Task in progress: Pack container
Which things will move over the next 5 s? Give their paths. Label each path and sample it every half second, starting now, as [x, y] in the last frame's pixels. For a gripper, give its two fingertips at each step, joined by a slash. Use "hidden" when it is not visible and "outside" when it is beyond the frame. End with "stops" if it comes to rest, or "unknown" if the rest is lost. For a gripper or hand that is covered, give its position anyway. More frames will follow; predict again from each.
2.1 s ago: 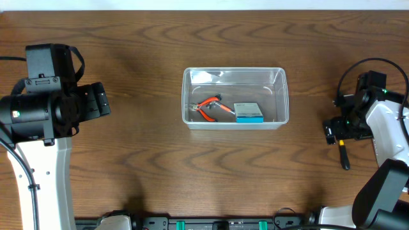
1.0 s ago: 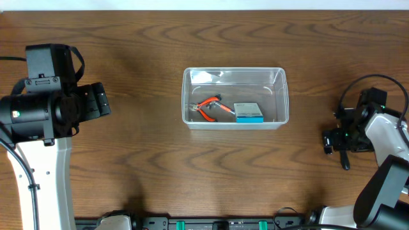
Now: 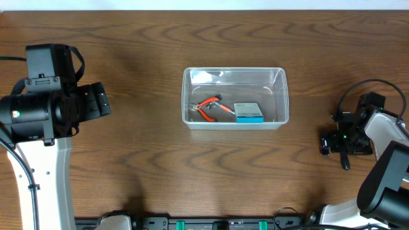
black and yellow screwdriver: [343, 148] [343, 148] [343, 148] [342, 148] [342, 148] [342, 146] [342, 131] [315, 104] [269, 77] [256, 80] [249, 89]
robot's right gripper: [322, 151]/[352, 151] [322, 150]/[353, 150] [328, 150]/[348, 151] [334, 152]/[347, 152] [338, 151]/[345, 151] [339, 151]/[344, 151] [345, 135]/[349, 135] [318, 95]/[323, 93] [258, 70]/[262, 67] [249, 76]/[252, 72] [248, 88]/[250, 85]

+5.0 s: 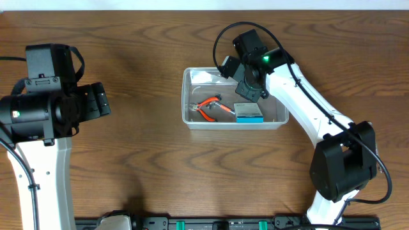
black and yellow screwdriver: [249, 89] [248, 92] [248, 95] [247, 98] stops
robot's right gripper: [248, 88]/[250, 85] [247, 94]/[248, 91] [245, 98]/[249, 88] [239, 102]/[253, 76] [286, 66]/[323, 51] [355, 92]/[400, 92] [352, 92]/[394, 87] [360, 108]/[400, 100] [370, 138]/[408, 140] [375, 136]/outside [363, 142]/[395, 143]

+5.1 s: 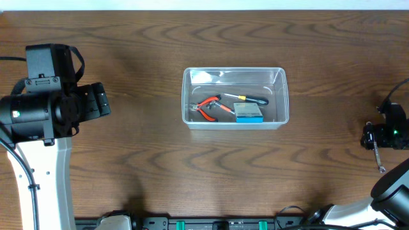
silver wrench: [376, 147] [376, 147] [376, 147] [376, 147] [376, 147] [376, 147] [370, 134] [356, 102] [342, 69] [310, 54] [252, 65]
robot's right gripper: [363, 143]/[396, 143] [358, 147]/[388, 148] [360, 145]/[391, 144] [362, 142]/[392, 142] [360, 143]/[390, 142] [367, 141]/[384, 141] [373, 141]/[379, 141] [379, 136]/[381, 137] [370, 76]/[372, 75] [282, 45]/[283, 43] [245, 65]/[245, 63]

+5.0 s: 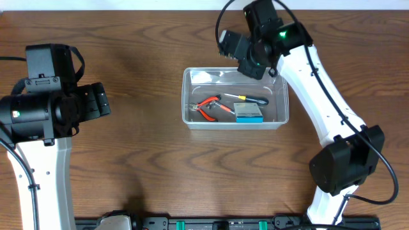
silver wrench: [252, 65] [252, 87] [250, 101] stops
robot's right gripper: [245, 65]/[245, 63] [245, 86]/[245, 85] [242, 93]/[246, 84] [237, 64]/[259, 40] [332, 37]/[380, 30] [354, 93]/[408, 95] [333, 142]/[384, 137] [327, 145]/[376, 140] [326, 145]/[373, 142] [322, 144]/[370, 139] [305, 125]/[347, 119]

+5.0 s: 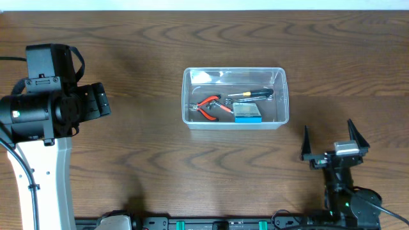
robot's left gripper: [51, 107]/[95, 99] [51, 107]/[95, 99] [51, 107]/[95, 99] [51, 107]/[95, 99] [51, 107]/[95, 99] [62, 147]/[106, 140] [52, 139]/[99, 128] [54, 120]/[104, 115] [68, 121]/[113, 117] [84, 120]/[125, 117] [94, 122]/[131, 119]
robot's right gripper: [305, 125]/[347, 119] [296, 127]/[334, 121] [293, 130]/[329, 124] stops

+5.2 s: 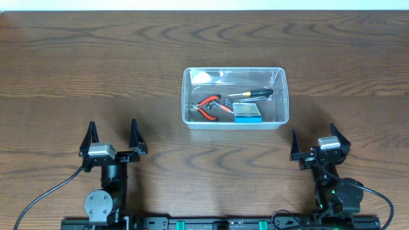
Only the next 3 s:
robot's left gripper: [95, 122]/[132, 119] [105, 129]/[139, 127] stops

